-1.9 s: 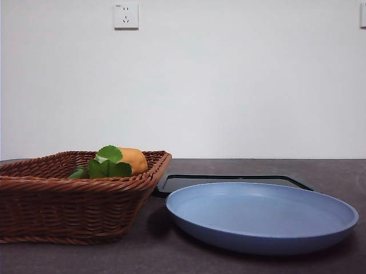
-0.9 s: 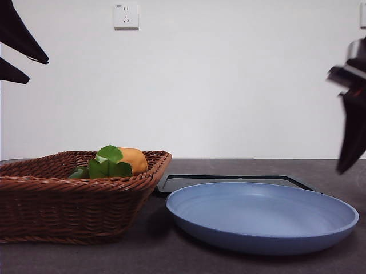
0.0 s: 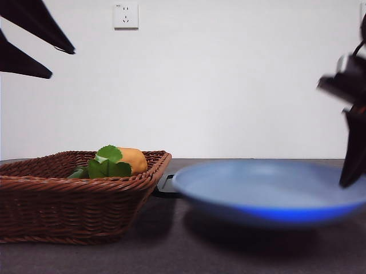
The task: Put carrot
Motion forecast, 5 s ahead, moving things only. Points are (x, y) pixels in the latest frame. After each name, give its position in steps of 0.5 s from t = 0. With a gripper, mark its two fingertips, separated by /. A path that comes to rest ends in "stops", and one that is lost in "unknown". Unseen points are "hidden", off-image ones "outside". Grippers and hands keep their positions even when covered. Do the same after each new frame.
blue plate: (273, 193) (305, 124) (307, 125) (285, 132) (252, 143) (255, 150) (249, 149) (233, 143) (242, 178) stops
carrot with green leaves: (103, 177) (103, 177) (90, 169) (124, 112) (196, 69) (209, 126) (223, 135) (222, 134) (232, 170) stops
left gripper: (74, 52)/(51, 76) (107, 132)/(75, 143) (108, 170)/(76, 173) (158, 116)/(123, 117) (237, 66)/(199, 72) (234, 89)/(197, 101) (233, 47)/(197, 73) outside outside outside outside
right gripper: (342, 186)/(353, 197) outside outside outside (324, 142)/(335, 151) (326, 147)/(338, 156) (313, 145)/(323, 151) (284, 141)/(292, 142) (289, 160)/(300, 164) (296, 99)/(320, 99) (312, 20)/(343, 2)

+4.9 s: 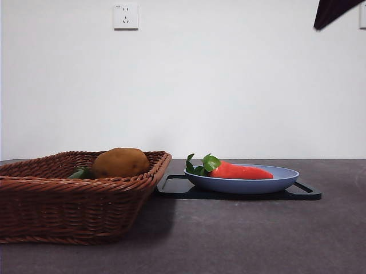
right gripper: (316, 29)/(352, 0) (302, 0)/(323, 7) outside outside outside outside outside outside outside outside outside

